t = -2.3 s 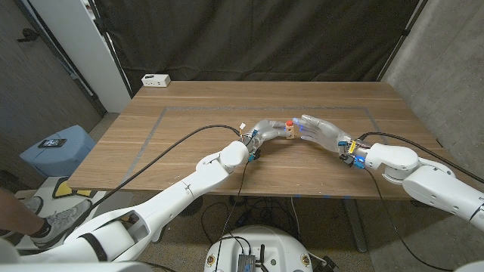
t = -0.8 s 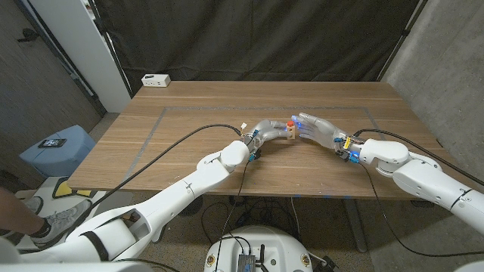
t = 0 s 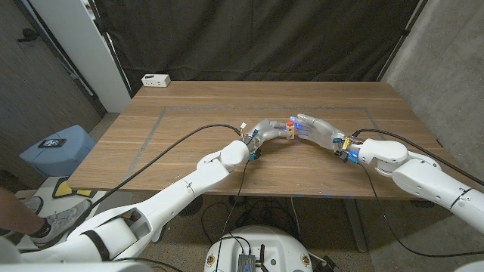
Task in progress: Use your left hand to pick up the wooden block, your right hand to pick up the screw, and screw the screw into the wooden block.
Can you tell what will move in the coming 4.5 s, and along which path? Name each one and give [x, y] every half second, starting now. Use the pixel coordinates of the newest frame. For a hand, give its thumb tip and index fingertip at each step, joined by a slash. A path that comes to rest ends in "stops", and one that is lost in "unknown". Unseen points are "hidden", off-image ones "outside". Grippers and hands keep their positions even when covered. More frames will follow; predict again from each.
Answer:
wooden block: [290, 131] [290, 131] [290, 131] [290, 131] [289, 131] [288, 131] [288, 131] [286, 130] [283, 130] [280, 127]
orange-headed screw: [290, 124] [289, 123] [290, 124] [290, 124] [289, 124] [288, 124] [286, 123] [285, 123] [283, 122] [280, 119]
left hand: [290, 134]/[287, 125] [290, 134]/[287, 125] [290, 134]/[287, 125] [290, 134]/[287, 125] [290, 134]/[287, 125] [289, 134]/[286, 125] [288, 134]/[285, 125] [286, 133]/[284, 124] [283, 133]/[281, 124] [279, 130]/[278, 121]

